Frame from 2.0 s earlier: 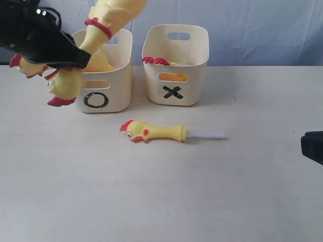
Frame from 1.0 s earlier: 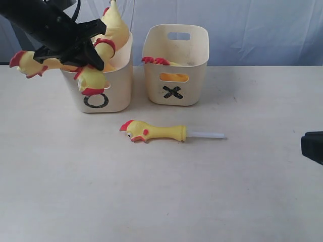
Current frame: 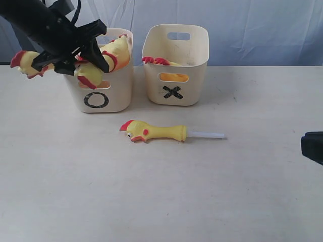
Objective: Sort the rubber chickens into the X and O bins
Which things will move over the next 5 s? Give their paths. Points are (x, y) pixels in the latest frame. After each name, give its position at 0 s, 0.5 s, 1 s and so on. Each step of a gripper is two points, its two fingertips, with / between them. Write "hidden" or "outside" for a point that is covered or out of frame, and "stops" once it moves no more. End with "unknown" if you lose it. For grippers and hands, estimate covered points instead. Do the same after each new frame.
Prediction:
rubber chicken head with white tube: (164, 132) (164, 132) (164, 132) (164, 132) (164, 132) (163, 132) (163, 132) (163, 131) (159, 109) (155, 82) (168, 28)
robot's left gripper: (90, 78)/(108, 70) (72, 37)/(91, 26) outside outside outside outside outside outside outside outside outside
robot's right gripper: (298, 143)/(298, 143) (298, 143)/(298, 143) (298, 143)/(298, 143) (286, 112)/(286, 112) (207, 68)/(207, 68) (160, 125)/(170, 107) (161, 138)/(168, 120) (163, 139)/(170, 121) (165, 140)/(168, 132) (152, 111)/(157, 105) (159, 14)/(168, 10)

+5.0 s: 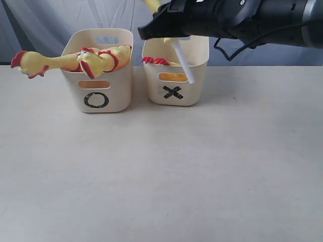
rubber chicken head with white tube: (167, 29) (185, 15) (175, 13) (180, 22) (185, 38) (187, 48) stops
robot's right gripper: (156, 18)/(165, 14) (173, 3)/outside outside (178, 6)/(186, 3) (174, 32)/(190, 26) (180, 10)/(182, 9) outside (221, 15)/(222, 15) (284, 33)/(284, 33) outside outside

